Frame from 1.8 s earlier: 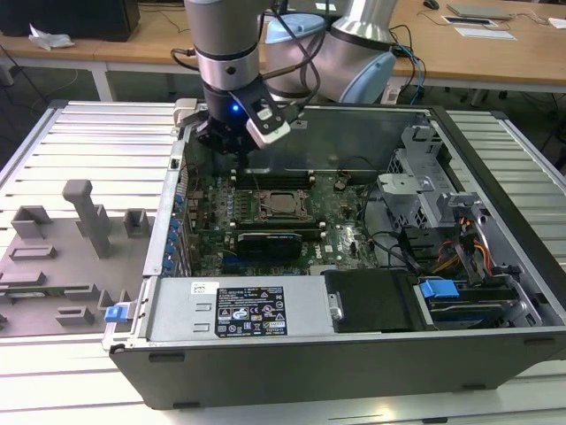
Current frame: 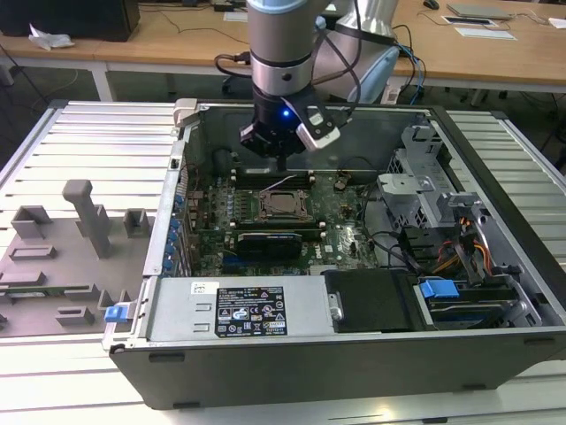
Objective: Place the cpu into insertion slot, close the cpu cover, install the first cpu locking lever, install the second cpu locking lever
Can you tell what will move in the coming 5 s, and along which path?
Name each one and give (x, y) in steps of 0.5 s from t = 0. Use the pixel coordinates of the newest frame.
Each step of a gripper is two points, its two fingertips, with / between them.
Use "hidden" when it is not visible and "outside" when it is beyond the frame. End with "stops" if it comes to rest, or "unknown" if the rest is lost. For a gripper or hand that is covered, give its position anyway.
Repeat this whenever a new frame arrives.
gripper: (282, 169)/(282, 169) (284, 169)/(283, 169) (287, 170)/(287, 170) (286, 179)/(286, 179) (288, 179)/(288, 179) (290, 181)/(290, 181) stops

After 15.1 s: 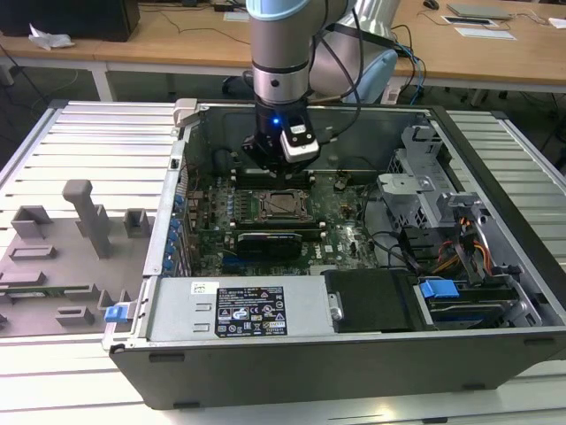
gripper: (283, 188)/(283, 188) (283, 191)/(283, 191) (283, 196)/(283, 196) (284, 202)/(284, 202) (284, 203)/(284, 203) (285, 203)/(285, 203) (286, 202)/(285, 202) (286, 196)/(286, 196) stops

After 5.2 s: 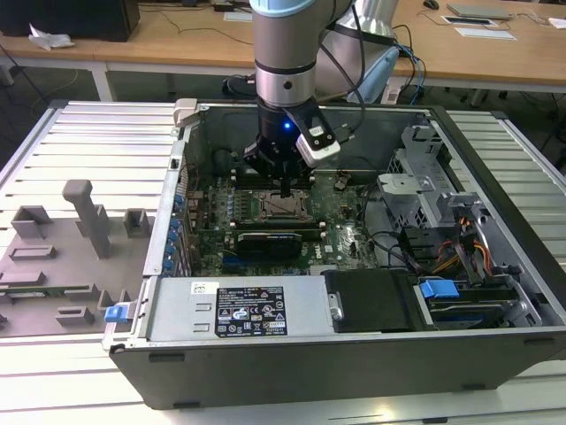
gripper: (287, 195)/(286, 195) (287, 196)/(286, 196) (286, 199)/(286, 199) (286, 207)/(286, 207) (283, 210)/(283, 210) (281, 211)/(280, 211) (279, 210)/(279, 210) (277, 214)/(277, 214) (273, 214)/(272, 214) (269, 215)/(268, 215) (267, 216)/(267, 216)

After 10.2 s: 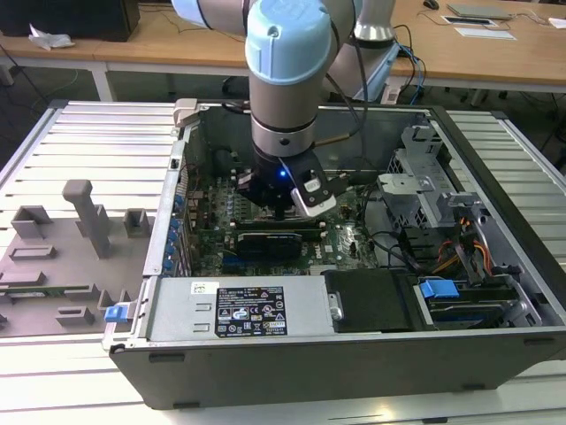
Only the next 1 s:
gripper: (281, 217)/(281, 217) (285, 213)/(285, 213) (286, 205)/(286, 205)

